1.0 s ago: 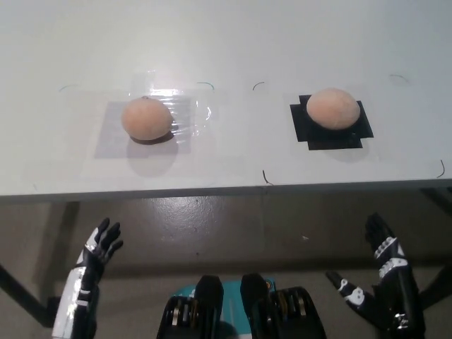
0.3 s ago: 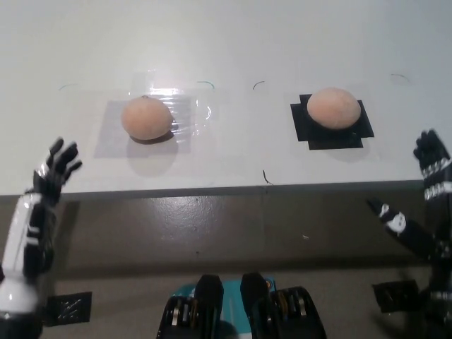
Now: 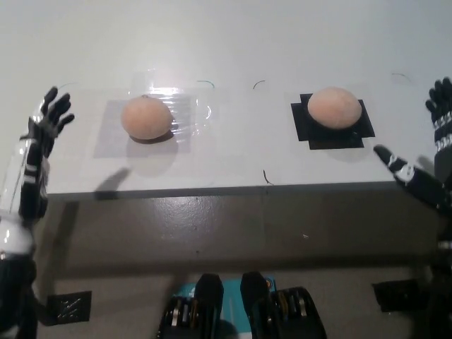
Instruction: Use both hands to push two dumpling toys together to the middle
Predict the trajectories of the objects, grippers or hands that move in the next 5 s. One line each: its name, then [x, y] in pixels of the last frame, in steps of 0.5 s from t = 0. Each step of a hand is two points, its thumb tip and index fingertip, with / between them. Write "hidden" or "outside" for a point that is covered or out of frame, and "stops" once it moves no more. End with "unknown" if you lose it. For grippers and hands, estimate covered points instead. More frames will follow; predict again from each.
peach plush dumpling toy with sunglasses: [146, 118] [146, 118] [146, 118] [146, 118] [146, 118] [150, 119] [167, 124] [177, 127] [190, 133] [214, 143] [211, 151]
peach plush dumpling toy with smile: [334, 107] [334, 107] [334, 107] [334, 107] [334, 107] [333, 104] [284, 108] [270, 111] [265, 114] [251, 120] [244, 127]
left robot hand: [32, 119]/[55, 88] [39, 43]/[59, 18] [65, 36]/[73, 27] [87, 55]/[92, 50] [113, 73]/[118, 66] [131, 81]/[138, 72] [158, 81]/[165, 68] [172, 81]/[179, 68] [182, 84]/[189, 75] [200, 107]/[206, 100] [201, 110]/[208, 102]
right robot hand: [376, 148]/[447, 78] [376, 70]/[439, 15] [355, 63]/[405, 25] [342, 81]/[386, 54] [343, 88]/[383, 69] [325, 88]/[362, 70] [268, 97]/[306, 64] [255, 102]/[292, 66] [253, 102]/[288, 70] [237, 116]/[270, 88] [226, 123]/[259, 92]

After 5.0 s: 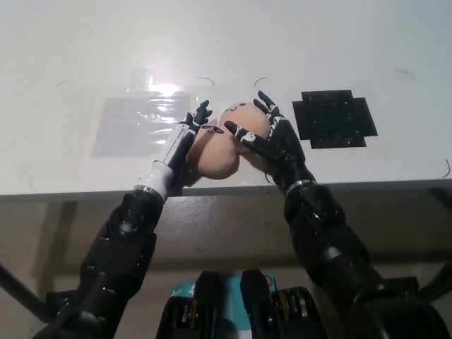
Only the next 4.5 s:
left robot hand: [201, 110]/[208, 102] [180, 113]/[186, 100] [133, 107]/[143, 91] [111, 169]/[133, 144] [95, 298]/[119, 258] [89, 329]/[115, 289] [81, 325]/[109, 290] [68, 316]/[95, 285] [61, 312]/[89, 281] [60, 307]/[88, 277]
right robot hand: [226, 123]/[259, 92] [249, 123]/[284, 87] [280, 127]/[322, 78] [312, 190]/[352, 134] [358, 313]/[391, 241] [368, 338]/[399, 269] [364, 338]/[393, 268] [369, 323]/[408, 257] [376, 314]/[412, 253] [374, 307]/[411, 246]

